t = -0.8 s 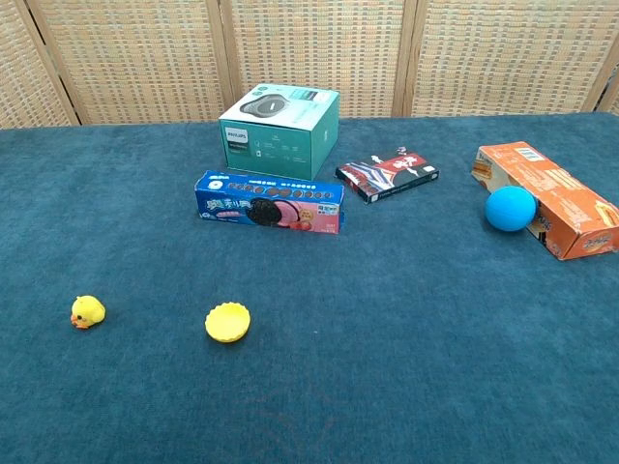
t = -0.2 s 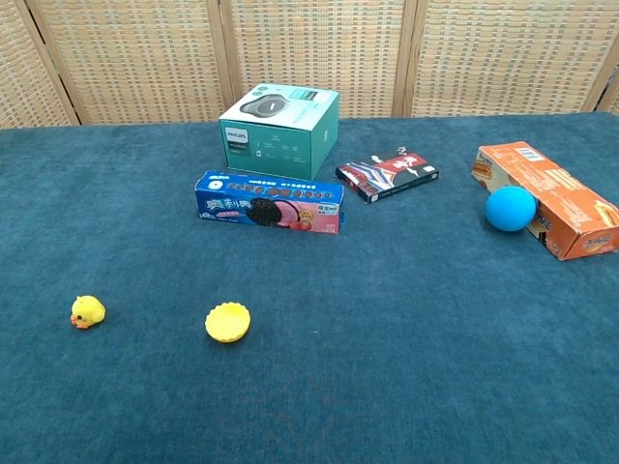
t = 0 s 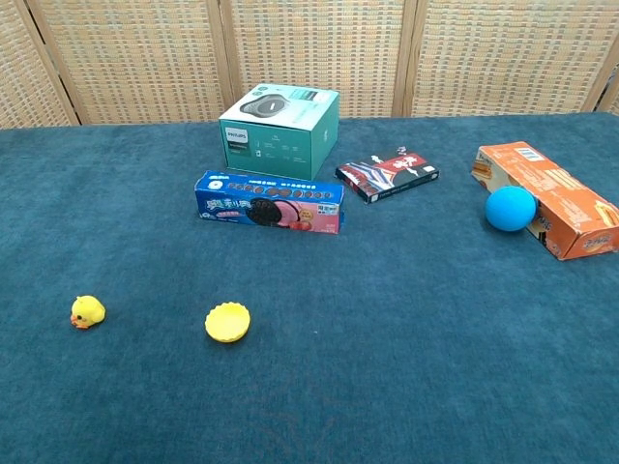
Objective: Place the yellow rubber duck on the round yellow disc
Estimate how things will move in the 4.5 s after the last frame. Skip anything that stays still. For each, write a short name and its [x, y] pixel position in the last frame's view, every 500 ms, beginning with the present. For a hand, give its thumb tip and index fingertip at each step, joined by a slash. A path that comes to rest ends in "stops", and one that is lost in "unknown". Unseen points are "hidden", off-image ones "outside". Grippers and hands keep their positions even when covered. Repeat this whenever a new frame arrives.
yellow rubber duck: [88, 312] [88, 312] [88, 312] [88, 312] [94, 300] [148, 287] [199, 297] [219, 314] [226, 319] [226, 319]
five-fingered robot hand: outside [28, 299]/[62, 268] [52, 309]/[83, 278] [75, 320]/[105, 289] [87, 312]/[111, 286] [142, 300]/[165, 278] [194, 311]/[218, 289] [202, 335]/[248, 270] [145, 302]/[203, 185] [65, 232]/[108, 102]

